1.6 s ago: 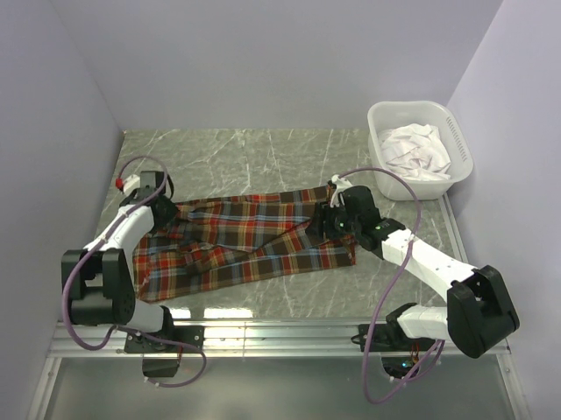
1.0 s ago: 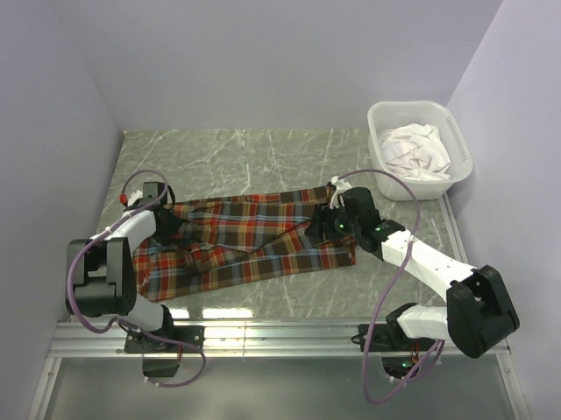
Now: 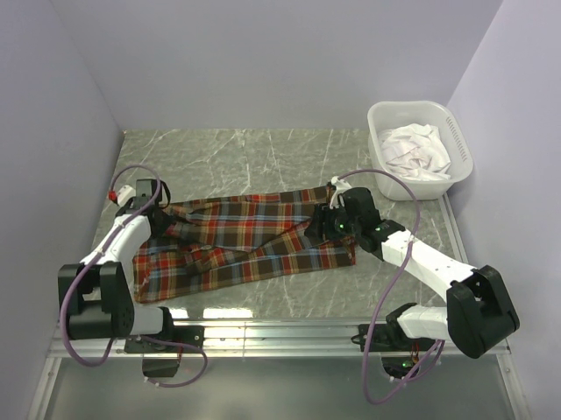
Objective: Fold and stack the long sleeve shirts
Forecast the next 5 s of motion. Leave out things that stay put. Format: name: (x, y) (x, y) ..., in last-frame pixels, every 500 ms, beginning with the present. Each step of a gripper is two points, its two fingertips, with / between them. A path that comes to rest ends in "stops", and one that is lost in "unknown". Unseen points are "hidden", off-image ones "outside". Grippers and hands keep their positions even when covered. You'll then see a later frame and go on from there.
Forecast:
plaid long sleeve shirt: (239, 242) (239, 242) (239, 242) (240, 242) (240, 242) (241, 242) (241, 242) (239, 238) (249, 236) (266, 239) (265, 238)
robot's left gripper: (160, 231)/(163, 227) (186, 203)/(199, 191) (252, 234)/(254, 233) (255, 245)/(255, 245) (257, 244)/(257, 244) (242, 224)/(266, 216) (193, 202)/(215, 193) (193, 214)/(213, 205) (203, 229)/(220, 212) (210, 238)/(231, 223) (226, 216)/(237, 210)
robot's right gripper: (304, 233)/(318, 230) (273, 232)/(284, 232) (255, 224)/(265, 229) (267, 218)/(277, 224) (300, 201)/(309, 209) (310, 188)/(324, 195) (309, 230)/(323, 233) (305, 235)/(317, 237) (297, 188)/(309, 190) (305, 182)/(319, 183) (309, 212)/(319, 213)

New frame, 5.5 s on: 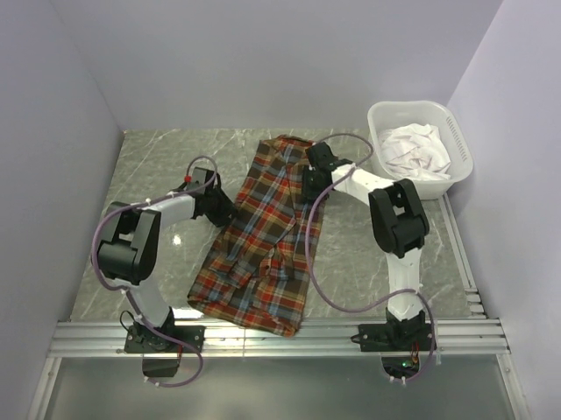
plaid long sleeve shirt: (265, 237) (271, 237) (272, 237) (273, 236) (286, 221) (286, 226) (285, 228) (285, 228) (285, 228) (284, 229) (281, 217)
robot's left gripper: (232, 221)/(240, 214) (232, 227)/(242, 211) (232, 233)/(247, 224) (249, 243)/(261, 237) (268, 230)/(279, 222) (254, 247)/(270, 236) (238, 259)/(256, 249) (235, 297)/(253, 289) (243, 311)/(255, 307) (249, 312)/(249, 312) (250, 284)/(250, 284)
robot's right gripper: (302, 200)/(311, 201) (300, 171)/(311, 172) (306, 211)/(317, 212) (308, 232)/(317, 233) (311, 202)/(319, 203) (322, 223)/(334, 224) (330, 248)/(346, 251) (337, 277)/(352, 281) (334, 283)/(348, 287) (336, 292)/(338, 293) (330, 268)/(330, 268)

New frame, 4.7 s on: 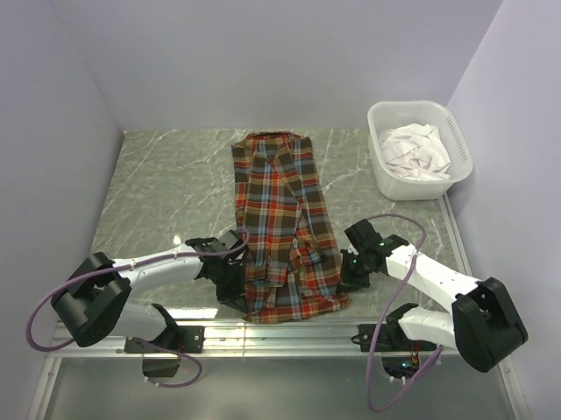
plaid long sleeve shirt: (284, 229) (279, 207) (278, 189) (277, 183) stops
robot's left gripper: (247, 310)/(247, 310) (242, 253)/(242, 253) (241, 206)/(241, 206) (239, 201)/(239, 201) (231, 195)/(237, 191) (213, 174)/(231, 160) (234, 202)/(249, 194) (235, 217)/(247, 211) (232, 222)/(245, 215) (231, 228)/(243, 221) (231, 228)/(243, 222)
robot's right gripper: (337, 291)/(337, 291) (324, 246)/(324, 246) (318, 196)/(318, 196) (310, 195)/(310, 195) (306, 179)/(310, 181) (303, 159)/(318, 162) (299, 172)/(309, 173) (287, 183)/(291, 184) (283, 160)/(291, 161) (267, 201)/(275, 199) (265, 205)/(273, 203)

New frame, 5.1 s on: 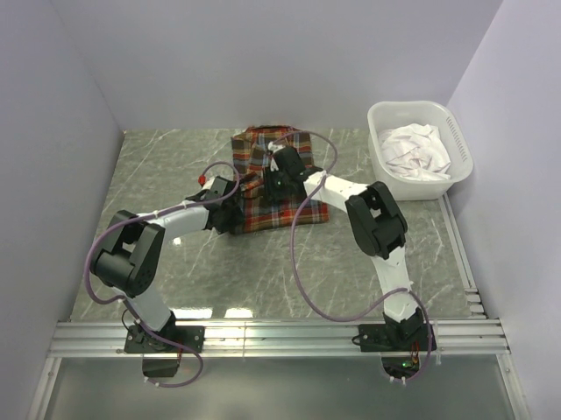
plaid long sleeve shirt: (276, 180) (276, 180) (276, 180) (275, 185) (272, 195) (271, 200) stops
robot's left gripper: (231, 228)/(242, 223) (231, 228)/(243, 222) (234, 198)/(251, 188) (247, 224)/(256, 218) (238, 244)/(251, 237) (245, 242)/(253, 237) (237, 253)/(246, 248) (238, 253)/(245, 249) (240, 225)/(247, 220) (238, 195)/(243, 190) (233, 196)/(239, 189)
robot's right gripper: (265, 197)/(273, 195) (274, 154)/(285, 155) (287, 162)/(302, 166) (289, 209)/(300, 216) (295, 223)/(305, 230) (266, 227)/(274, 231) (273, 236)/(282, 241) (306, 237)/(313, 243) (306, 206)/(312, 212) (292, 172)/(297, 180) (297, 181)/(303, 188)

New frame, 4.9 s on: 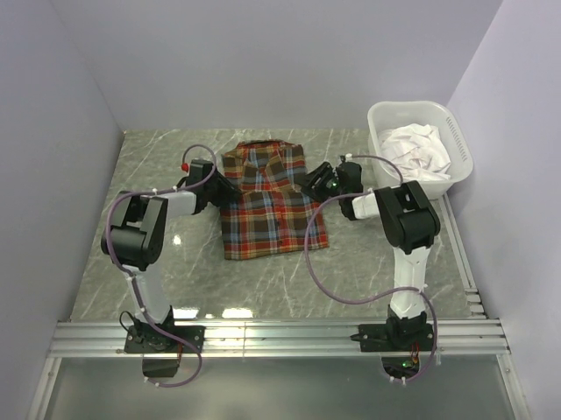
plaid long sleeve shirt: (271, 200) (271, 200) (270, 201) (268, 204) (268, 204) (262, 205) (255, 206) (248, 208) (239, 211) stops
robot's left gripper: (234, 197)/(240, 190) (231, 205)/(240, 196) (230, 241)/(238, 234) (225, 250)/(234, 242) (212, 225)/(232, 212) (228, 172)/(245, 165) (219, 189)/(232, 182) (202, 244)/(213, 231) (210, 215)/(222, 204) (222, 220)/(233, 211) (222, 212)/(233, 201)
robot's right gripper: (296, 180)/(302, 188) (305, 192)/(311, 199) (308, 213)/(315, 221) (292, 178)/(298, 186) (293, 189)/(303, 196) (262, 229)/(274, 227) (278, 242)/(291, 238) (303, 207)/(316, 203) (282, 216)/(293, 216) (277, 242)/(286, 244) (289, 246)/(299, 247)

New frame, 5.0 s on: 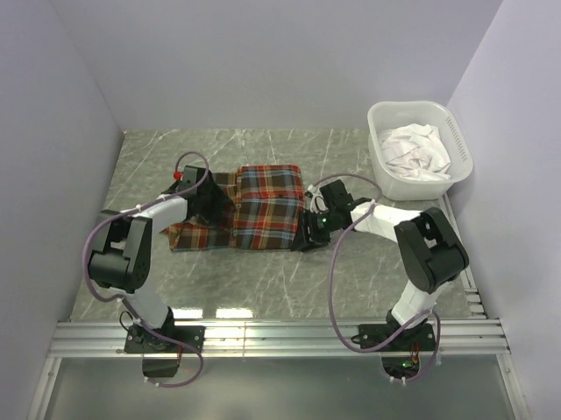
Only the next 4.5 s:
robot's left gripper: (222, 214)/(233, 203) (235, 160)/(244, 153) (250, 177)/(257, 173) (248, 174)/(255, 169) (237, 162)/(251, 152) (245, 227)/(256, 221) (233, 222)/(255, 214) (288, 219)/(313, 223) (294, 235)/(313, 243) (296, 241)/(296, 241)
robot's right gripper: (290, 248)/(300, 249) (252, 207)/(260, 208) (248, 238)/(256, 240) (256, 255)/(264, 257) (274, 230)/(282, 231) (285, 239)/(293, 243) (305, 230)/(316, 233) (336, 212)/(360, 222) (347, 216)/(370, 228) (336, 210)/(357, 223)

